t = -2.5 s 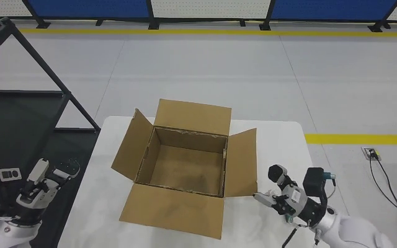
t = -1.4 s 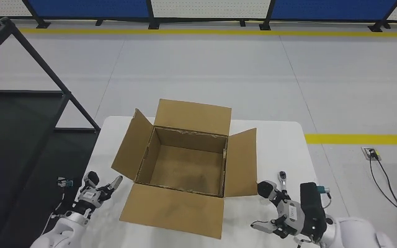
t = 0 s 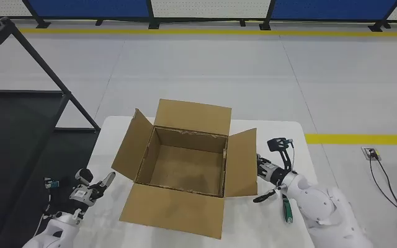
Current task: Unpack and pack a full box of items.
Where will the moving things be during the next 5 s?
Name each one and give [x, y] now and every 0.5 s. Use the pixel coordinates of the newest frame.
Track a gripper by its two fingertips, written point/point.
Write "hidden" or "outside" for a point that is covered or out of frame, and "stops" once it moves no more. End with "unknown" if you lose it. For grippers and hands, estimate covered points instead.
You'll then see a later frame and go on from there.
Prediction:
cardboard box: [184, 167] [179, 166] [176, 166] stops
robot's left gripper: [85, 170]/[115, 174] [85, 169]/[114, 173] [83, 170]/[112, 173] [82, 170]/[111, 173] [77, 164]/[105, 167] [74, 163]/[101, 165] [60, 163]/[87, 160] stops
robot's right gripper: [245, 157]/[246, 157] [234, 154]/[234, 154] [227, 151]/[227, 151] [243, 147]/[251, 146] [276, 159]/[301, 161] [274, 160]/[303, 162] [294, 182]/[338, 180] [291, 189]/[333, 183] [278, 193]/[312, 188] [283, 192]/[296, 190] [278, 192]/[293, 190]

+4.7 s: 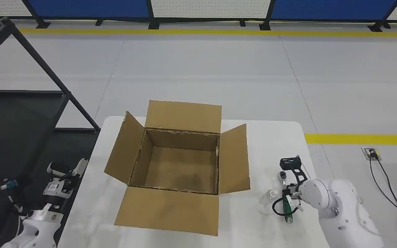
green-handled ratchet wrench: [285, 197] [285, 197] [286, 197] [291, 182] [267, 165] [228, 161] [209, 155] [186, 154] [182, 162] [184, 167] [185, 169]
robot's right gripper: [281, 191]/[293, 190] [277, 192]/[292, 190] [282, 191]/[284, 191] [288, 174]/[289, 174] [270, 154]/[271, 153] [227, 157]/[229, 156] [220, 157]/[221, 156] [166, 147]/[167, 146] [170, 157]/[171, 156] [174, 160]/[174, 159] [181, 164]/[182, 162]

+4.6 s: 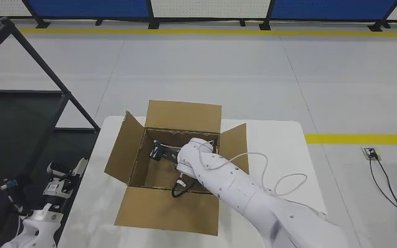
small clear bottle: hidden [268, 197] [268, 197] [268, 197] [268, 197] [268, 197] [268, 197] [268, 197] [269, 188] [270, 177] [270, 168]
robot's right gripper: [178, 160]/[179, 158] [180, 167]/[183, 160] [171, 169]/[177, 152] [158, 170]/[167, 152] [180, 177]/[209, 146] [236, 192]/[279, 171] [265, 213]/[302, 187] [258, 204]/[289, 182] [263, 198]/[277, 188] [268, 189]/[273, 186] [270, 155]/[277, 151]

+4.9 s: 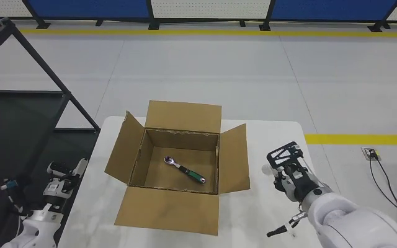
small clear bottle: [270, 168] hidden hidden hidden hidden hidden hidden hidden [187, 152] stops
robot's left gripper: [59, 163]/[86, 160] [59, 163]/[86, 160] [59, 163]/[86, 160] [59, 163]/[86, 160] [59, 163]/[86, 160] [59, 163]/[86, 160] [59, 163]/[86, 160] [82, 155]/[116, 163] [102, 156]/[136, 169] [110, 157]/[145, 171] [113, 157]/[148, 172]
robot's right gripper: [273, 166]/[280, 162] [220, 133]/[227, 127] [174, 148]/[177, 143] [180, 152]/[184, 148] [170, 157]/[188, 137] [160, 169]/[190, 134] [158, 178]/[190, 138] [199, 147]/[241, 127] [240, 156]/[267, 149] [206, 172]/[225, 151] [180, 173]/[199, 153]

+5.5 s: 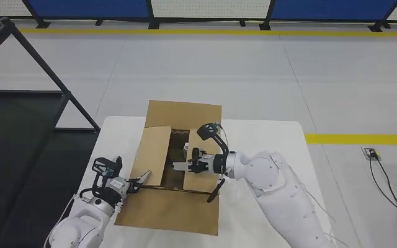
cardboard box: [176, 166] [176, 166] [176, 166] [176, 166] [176, 166] [176, 166] [176, 166] [176, 163] stops
robot's left gripper: [118, 158]/[152, 173] [119, 159]/[153, 173] [118, 159]/[153, 171] [115, 155]/[151, 167] [95, 166]/[124, 188] [99, 191]/[121, 221] [109, 188]/[130, 220] [107, 177]/[129, 207] [104, 165]/[130, 188] [104, 158]/[135, 174] [108, 156]/[141, 170]
robot's right gripper: [173, 167]/[194, 154] [172, 167]/[195, 156] [172, 167]/[195, 155] [171, 166]/[194, 153] [186, 142]/[205, 134] [194, 127]/[212, 126] [212, 103]/[231, 113] [206, 106]/[223, 116] [208, 101]/[218, 110] [204, 104]/[213, 108] [193, 125]/[205, 125]

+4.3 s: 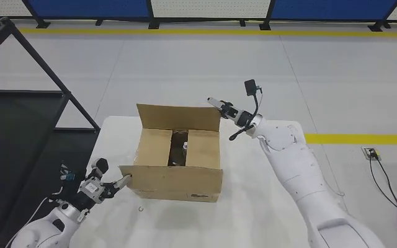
robot's left gripper: [102, 160]/[132, 177] [107, 157]/[140, 172] [111, 155]/[144, 168] [112, 154]/[145, 167] [111, 154]/[144, 165] [82, 166]/[114, 161] [86, 174]/[117, 168] [77, 169]/[117, 167] [83, 163]/[122, 163] [82, 161]/[121, 162] [65, 160]/[106, 153]
robot's right gripper: [208, 99]/[216, 106] [197, 118]/[208, 117] [188, 123]/[201, 130] [189, 130]/[197, 142] [190, 137]/[196, 149] [189, 137]/[196, 149] [190, 139]/[197, 151] [186, 144]/[194, 154] [186, 142]/[194, 152] [188, 138]/[195, 151] [189, 137]/[196, 150]

